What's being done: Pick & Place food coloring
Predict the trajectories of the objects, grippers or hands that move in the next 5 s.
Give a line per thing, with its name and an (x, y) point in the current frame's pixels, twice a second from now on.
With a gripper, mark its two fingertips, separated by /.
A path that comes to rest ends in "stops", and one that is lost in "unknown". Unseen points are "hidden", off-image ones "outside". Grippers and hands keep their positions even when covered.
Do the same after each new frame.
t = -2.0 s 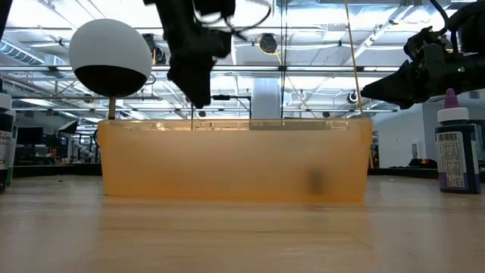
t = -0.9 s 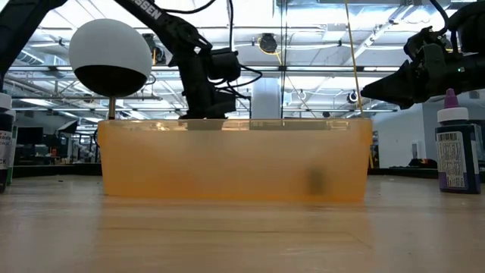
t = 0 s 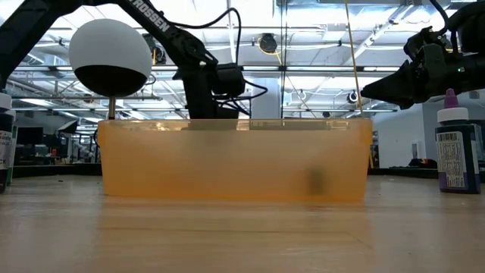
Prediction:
robot's left gripper: (211, 163)/(218, 165) (211, 163)/(218, 165) (212, 164)/(217, 165) (209, 159)/(210, 159) (204, 111)/(204, 110) (210, 132)/(211, 132) (210, 146)/(211, 146) (210, 152)/(211, 152) (210, 163)/(211, 163) (206, 166)/(209, 166) (210, 141)/(216, 136)

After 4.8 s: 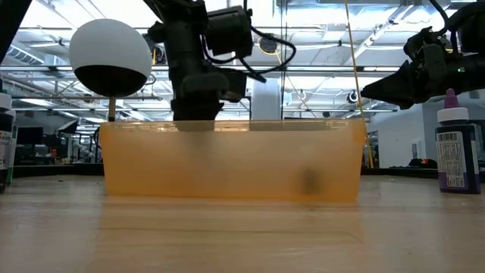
robot's left gripper: (206, 158)/(212, 156) (215, 116)/(222, 116) (226, 143)/(233, 144) (230, 162)/(236, 165) (229, 163)/(235, 166) (231, 162)/(232, 163) (239, 105)/(240, 104) (241, 130)/(242, 129) (245, 154)/(245, 154) (245, 164)/(247, 165) (220, 130)/(225, 125)

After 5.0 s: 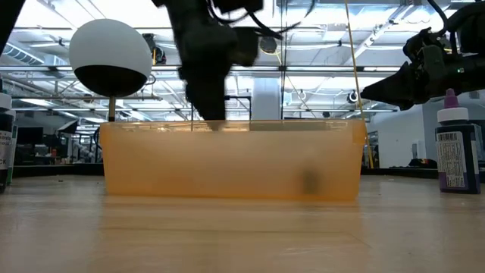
green food coloring bottle: (2, 141) (2, 141) (2, 141) (2, 141) (2, 141) (2, 141) (2, 141) (2, 141) (2, 141) (5, 140) (82, 100)
robot's left gripper: (220, 130)/(225, 125) (114, 62)/(115, 50) (25, 91)/(22, 88) outside outside outside (11, 81)/(21, 77) outside outside outside (96, 47)/(96, 37)

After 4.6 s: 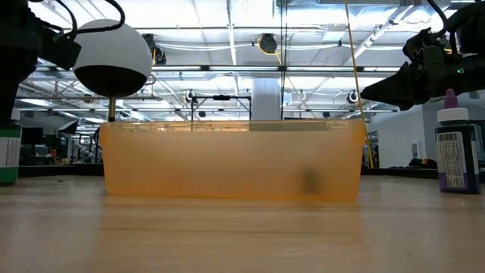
green food coloring bottle: (5, 140) (101, 90) (153, 89) (146, 131) (150, 131) (151, 140) (158, 140) stops
robot's left gripper: outside/(0, 124) (118, 30)/(117, 18) (155, 84)/(153, 77) (147, 114)/(147, 112) (147, 114)/(147, 111) (150, 122)/(150, 119) (142, 130)/(142, 123) (102, 82)/(93, 51) outside outside outside

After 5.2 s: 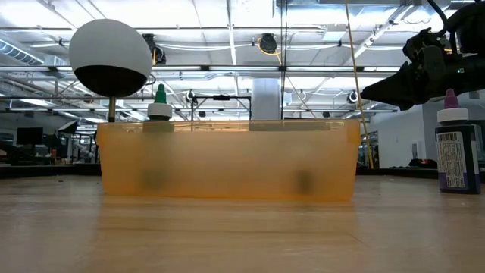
black food coloring bottle: hidden hidden (58, 22) (149, 26) (162, 46) (167, 47) (174, 34) (168, 33) (170, 33) stops
robot's left gripper: outside outside (20, 43)/(11, 33) (137, 44)/(135, 40) (152, 63)/(150, 59) (157, 64)/(155, 60) (163, 55)/(158, 48) (161, 57)/(156, 50) (162, 58)/(158, 50) (160, 56)/(156, 47) (162, 55)/(157, 46)
robot's right gripper: (365, 94)/(364, 96) (365, 94)/(364, 96) (364, 92)/(363, 94) (363, 50)/(362, 56) (354, 34)/(352, 40) (280, 38)/(279, 37) (218, 44)/(220, 24) (205, 38)/(208, 16) (204, 43)/(208, 19) (206, 50)/(209, 29) (205, 43)/(207, 24)

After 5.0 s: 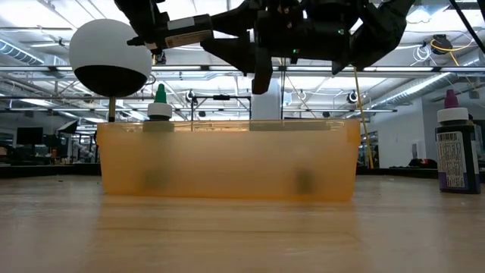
black food coloring bottle: (173, 33) (172, 33) (178, 47) (183, 61) (194, 63) (258, 20) stops
robot's left gripper: (162, 55)/(157, 46) (162, 55)/(157, 46) (162, 55)/(157, 46) (170, 61)/(164, 44) (184, 33)/(183, 23) (211, 35)/(213, 26) (235, 38)/(241, 27) (236, 23)/(241, 14) (238, 20)/(241, 11) (238, 19)/(241, 10) (243, 25)/(246, 16)
robot's right gripper: (205, 43)/(207, 24) (204, 33)/(207, 15) (205, 33)/(207, 22) (208, 48)/(211, 38) (219, 55)/(223, 50) (276, 18)/(279, 20) (281, 14)/(283, 17) stops

